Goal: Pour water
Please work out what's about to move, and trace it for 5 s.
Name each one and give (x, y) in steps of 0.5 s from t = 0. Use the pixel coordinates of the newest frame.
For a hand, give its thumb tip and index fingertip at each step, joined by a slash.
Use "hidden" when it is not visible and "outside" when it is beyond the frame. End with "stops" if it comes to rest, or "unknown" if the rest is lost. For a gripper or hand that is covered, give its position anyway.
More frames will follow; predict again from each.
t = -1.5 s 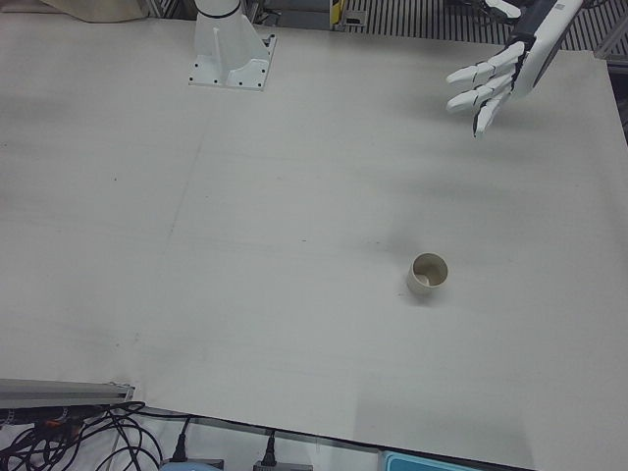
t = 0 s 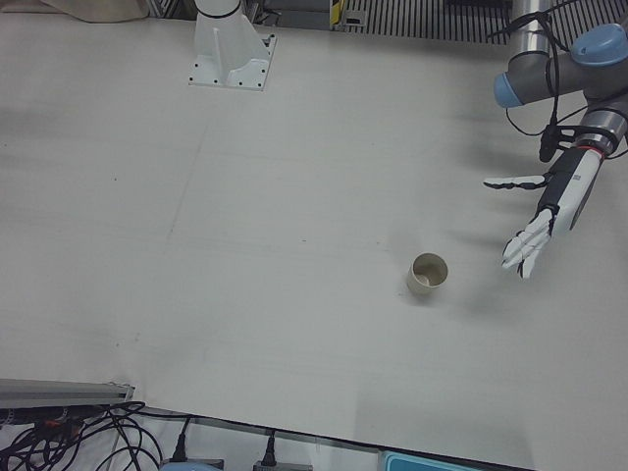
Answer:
beige cup: (427, 274) (423, 273) (419, 272) (418, 271) (421, 270) (406, 264) (385, 254) (362, 241) (362, 238) (367, 237) (369, 236)
right robot hand: (484, 182)/(503, 257) (452, 200)/(463, 279) (420, 219)/(423, 300) (403, 234)/(403, 304) (404, 245)/(407, 285) (387, 245)/(392, 276) (365, 238)/(371, 266) (342, 223)/(347, 253) (341, 220)/(347, 250) (345, 219)/(353, 250) (348, 217)/(357, 249)

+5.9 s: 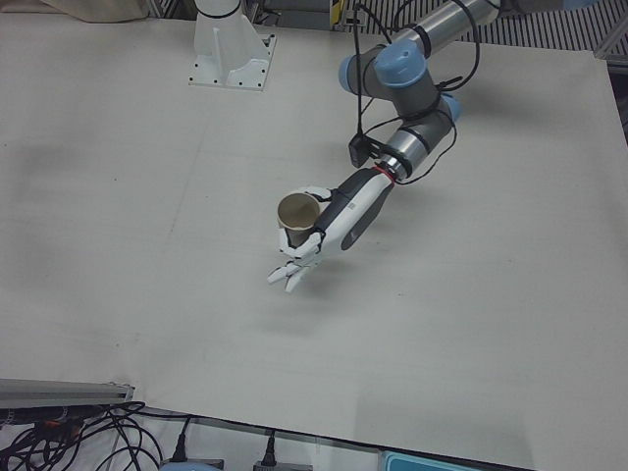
beige cup: (298, 218) (181, 195) (108, 183) (104, 189) (106, 195) (182, 199) (253, 205) (305, 212) (351, 219) (367, 231) (388, 247)
right robot hand: (289, 195)/(282, 230) (177, 173)/(159, 204) (107, 161)/(82, 190) (104, 166)/(78, 198) (106, 171)/(80, 205) (177, 177)/(159, 210) (243, 183)/(233, 214) (294, 190)/(287, 221) (340, 197)/(335, 229) (352, 212)/(352, 242) (372, 230)/(375, 258)

